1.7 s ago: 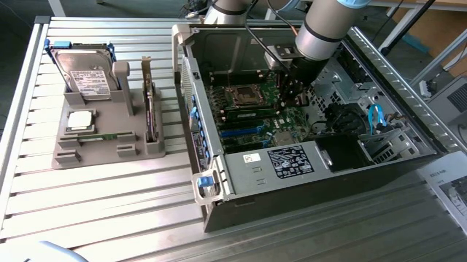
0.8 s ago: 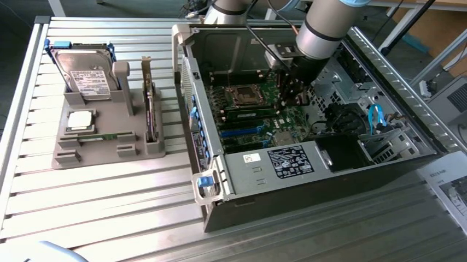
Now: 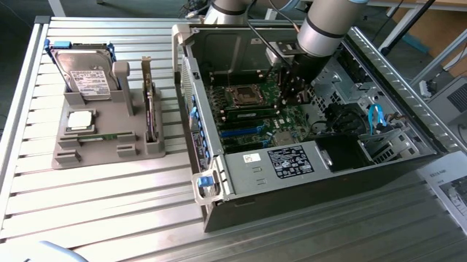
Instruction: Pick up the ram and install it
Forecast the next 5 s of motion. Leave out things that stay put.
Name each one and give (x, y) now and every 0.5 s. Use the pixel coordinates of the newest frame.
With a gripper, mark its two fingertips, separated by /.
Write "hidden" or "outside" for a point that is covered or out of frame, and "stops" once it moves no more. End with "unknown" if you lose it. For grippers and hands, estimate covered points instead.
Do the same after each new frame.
gripper: (280, 107)/(280, 107) (281, 106)/(281, 106) (281, 105)/(281, 105) (281, 105)/(281, 105) (281, 105)/(281, 105) (280, 105)/(280, 105) (279, 105)/(279, 105) (277, 105)/(277, 105) (275, 105)/(275, 105) (272, 106)/(272, 106) (270, 106)/(270, 106)

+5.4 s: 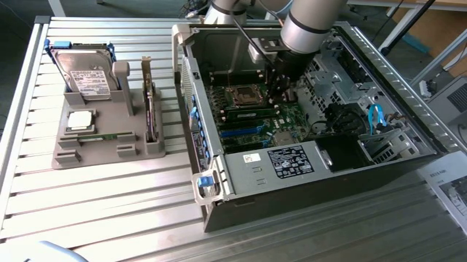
gripper: (268, 106)/(268, 106) (266, 106)/(266, 106) (263, 107)/(263, 107) (261, 107)/(261, 107) (258, 107)/(258, 107) (256, 107)/(256, 107) stops

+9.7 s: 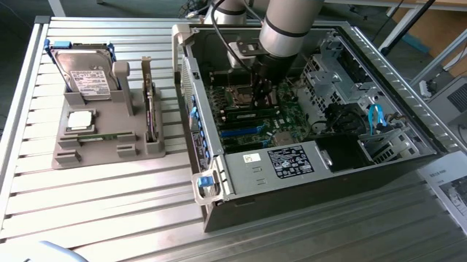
gripper: (254, 109)/(254, 109) (253, 109)/(253, 109) (252, 109)/(252, 109) (250, 109)/(250, 109) (248, 109)/(248, 109) (245, 110)/(245, 110) stops

